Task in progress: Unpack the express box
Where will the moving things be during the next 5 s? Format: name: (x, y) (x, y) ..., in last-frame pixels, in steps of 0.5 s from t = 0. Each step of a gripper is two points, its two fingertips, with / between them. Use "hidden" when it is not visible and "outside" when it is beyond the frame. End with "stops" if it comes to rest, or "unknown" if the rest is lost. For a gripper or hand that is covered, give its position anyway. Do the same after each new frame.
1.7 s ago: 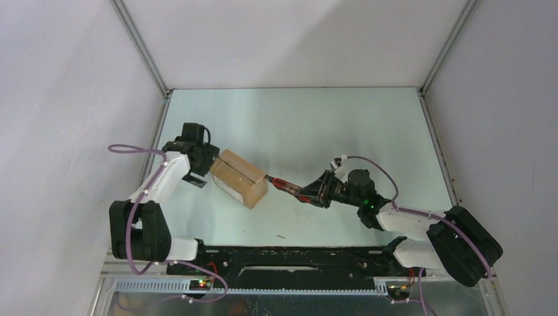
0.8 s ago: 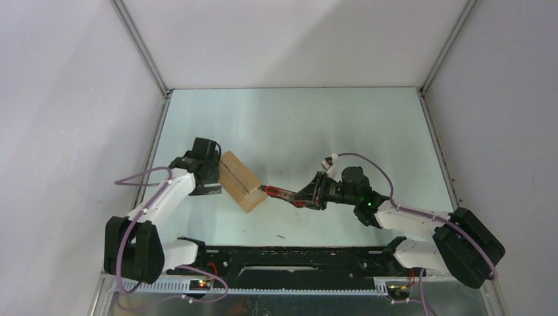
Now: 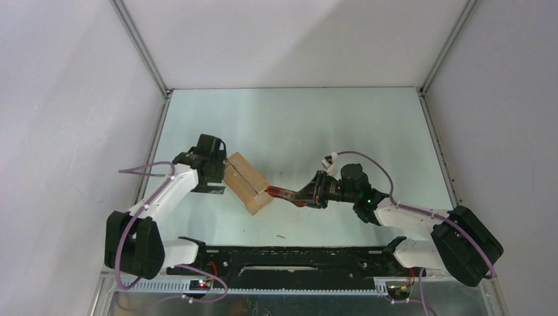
robot's left gripper: (223, 186)/(226, 161) (225, 186)/(224, 161) (223, 183)/(218, 160) (229, 181)/(224, 159) (208, 175)/(207, 150) (208, 195)/(218, 170) (231, 186)/(246, 166) (239, 192)/(253, 174) (231, 196)/(243, 177) (235, 191)/(243, 177) (233, 193)/(239, 180)

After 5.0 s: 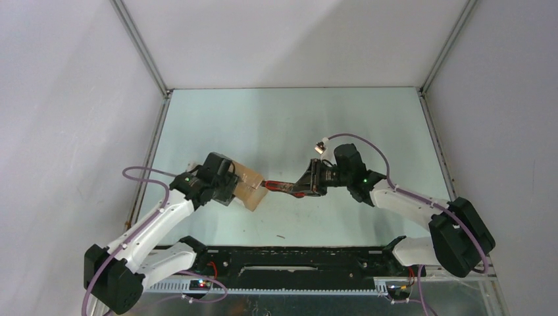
red and black utility knife: (283, 188) (279, 189) (277, 193) (278, 195) (276, 199) (274, 202) (276, 205) (276, 206) (276, 207) (273, 208) (272, 210)
robot's right gripper: (291, 191)/(292, 192) (285, 195)/(287, 196) (280, 200)/(282, 201) (287, 201)/(288, 202) (282, 210)/(283, 211) (279, 216)/(281, 216) (282, 217)/(283, 218) (282, 219)/(284, 220) (284, 218)/(285, 219) (279, 218)/(280, 220) (277, 220)/(278, 221)

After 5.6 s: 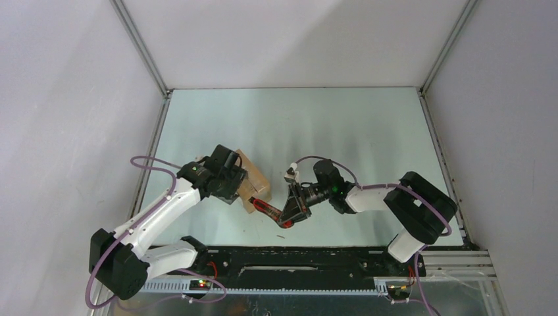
brown cardboard express box: (246, 181) (245, 181) (244, 182) (244, 182) (244, 182) (244, 182) (243, 182) (244, 180) (245, 172) stops
red and black utility knife: (270, 212) (286, 211) (312, 176) (338, 164) stops
robot's left gripper: (238, 194)/(246, 177) (234, 194)/(244, 177) (224, 185)/(241, 164) (210, 184)/(228, 165) (201, 183)/(219, 162) (197, 183)/(214, 161) (194, 187)/(210, 164) (205, 186)/(220, 164) (213, 182)/(229, 162) (217, 172)/(233, 152) (222, 166)/(227, 161)
robot's right gripper: (278, 223)/(279, 224) (292, 228)/(293, 228) (317, 191)/(320, 190) (336, 170)/(343, 170) (302, 161)/(324, 155) (249, 172)/(269, 156) (248, 178)/(265, 162) (257, 169)/(257, 169) (256, 161)/(256, 161) (256, 156)/(256, 156) (266, 148)/(266, 148)

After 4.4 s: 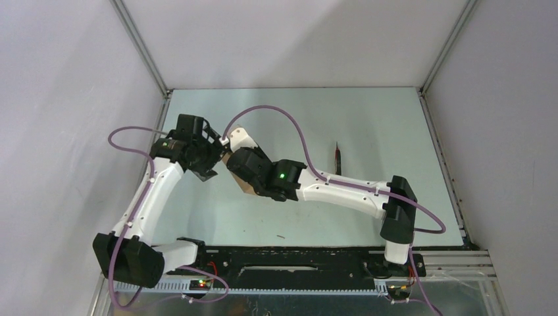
brown cardboard express box: (247, 169) (249, 171) (251, 172) (242, 181) (236, 184) (240, 188) (240, 189) (238, 189) (233, 186) (233, 183) (229, 154)
robot's left gripper: (216, 172)/(233, 152) (221, 169)/(228, 161) (222, 161)/(225, 157) (219, 159)/(219, 159) (227, 159)/(227, 159) (239, 159)/(239, 159) (242, 162)/(242, 162) (236, 164)/(248, 159) (214, 155)/(236, 141) (193, 177)/(211, 158) (184, 189)/(197, 166)
robot's right gripper: (256, 157)/(256, 157) (266, 148)/(266, 148) (269, 157)/(269, 157) (259, 174)/(265, 174) (265, 182)/(280, 181) (262, 174)/(278, 170) (242, 188)/(259, 180) (239, 190)/(253, 184) (234, 184)/(241, 181) (238, 181)/(238, 181) (244, 148)/(244, 148)

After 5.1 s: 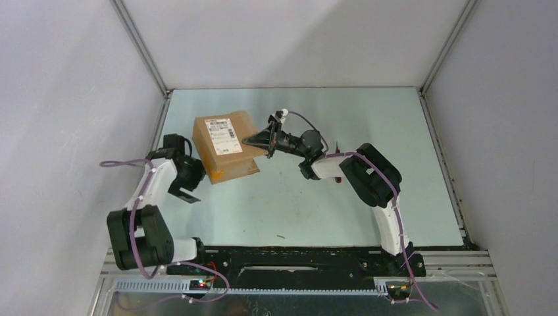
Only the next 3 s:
brown cardboard express box: (228, 146) (226, 136) (239, 143) (267, 141) (271, 156) stops
small green and white item: hidden (291, 165) hidden (328, 125) hidden hidden hidden
robot's left gripper: (198, 199)/(210, 177) (199, 169)/(211, 146) (181, 184)/(195, 161) (183, 180)/(200, 158) (186, 179)/(204, 158) (196, 161)/(219, 146) (196, 151)/(222, 139)
robot's right gripper: (242, 141)/(242, 141) (245, 132)/(245, 132) (252, 147)/(252, 147) (262, 146)/(265, 145) (287, 122)/(311, 118) (324, 97)/(346, 102) (336, 89)/(360, 94)

